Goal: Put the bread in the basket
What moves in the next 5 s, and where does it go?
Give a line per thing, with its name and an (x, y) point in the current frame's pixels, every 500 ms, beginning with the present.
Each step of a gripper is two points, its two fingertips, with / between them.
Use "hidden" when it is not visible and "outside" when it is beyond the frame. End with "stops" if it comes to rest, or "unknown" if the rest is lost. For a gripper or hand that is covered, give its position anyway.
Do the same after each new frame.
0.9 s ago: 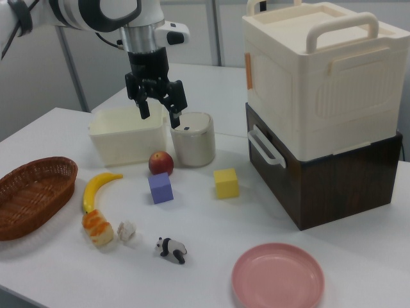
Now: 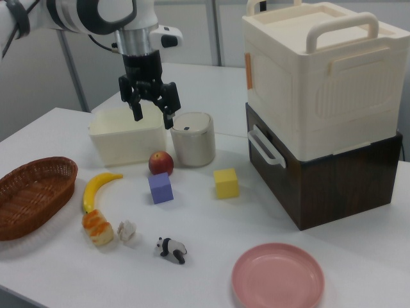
golden bread roll: (97, 227) (97, 227) (97, 227) (97, 227) (97, 227) (97, 227) (97, 227) (98, 226) (99, 225) (100, 223) (79, 207)
gripper: (169, 127)/(141, 120) (165, 130)/(138, 123) (143, 142)/(115, 138) (102, 161)/(67, 164) (109, 181)/(74, 190) (110, 195)/(78, 208) (103, 204)/(71, 216) (106, 215)/(75, 227) (107, 221)/(80, 232) (101, 224)/(94, 226) (104, 185)/(100, 186)

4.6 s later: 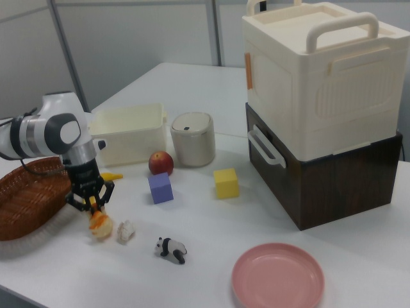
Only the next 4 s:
golden bread roll: (100, 223) (71, 202) (42, 181) (24, 176) (23, 187) (28, 193) (31, 198) stops
gripper: (101, 219)/(96, 221) (100, 169)/(96, 170) (56, 157)/(52, 158) (25, 176)/(21, 177) (33, 179)/(12, 182) (50, 166)/(20, 171) (102, 133)/(75, 133) (140, 121)/(115, 116) (143, 126)/(117, 119)

